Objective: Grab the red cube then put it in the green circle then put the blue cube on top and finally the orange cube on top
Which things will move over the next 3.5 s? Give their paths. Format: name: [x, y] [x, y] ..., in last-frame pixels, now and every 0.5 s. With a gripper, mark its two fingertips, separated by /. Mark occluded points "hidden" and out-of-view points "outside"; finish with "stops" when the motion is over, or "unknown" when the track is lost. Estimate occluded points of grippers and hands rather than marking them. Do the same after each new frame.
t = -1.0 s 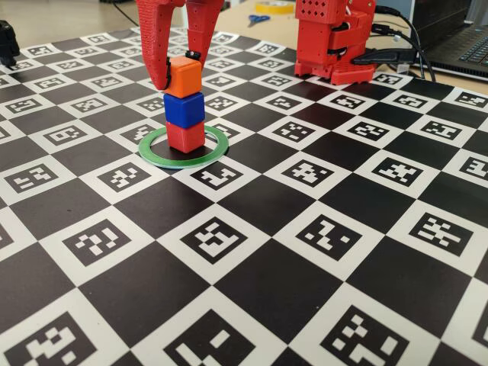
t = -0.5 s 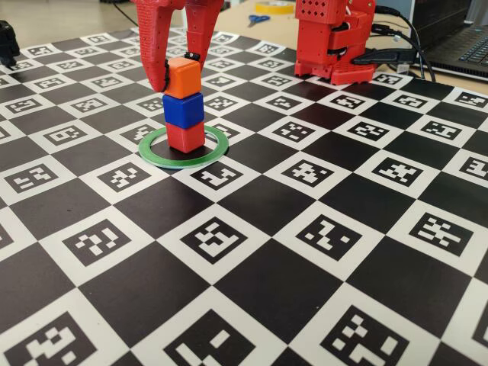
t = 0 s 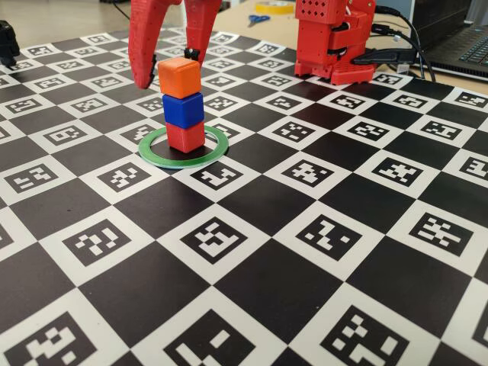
red gripper: [145, 88]/[194, 69] [136, 14]/[203, 24] outside outside [255, 38]/[253, 37] [266, 83]/[262, 82] [267, 91]/[263, 91] [267, 91]/[263, 91]

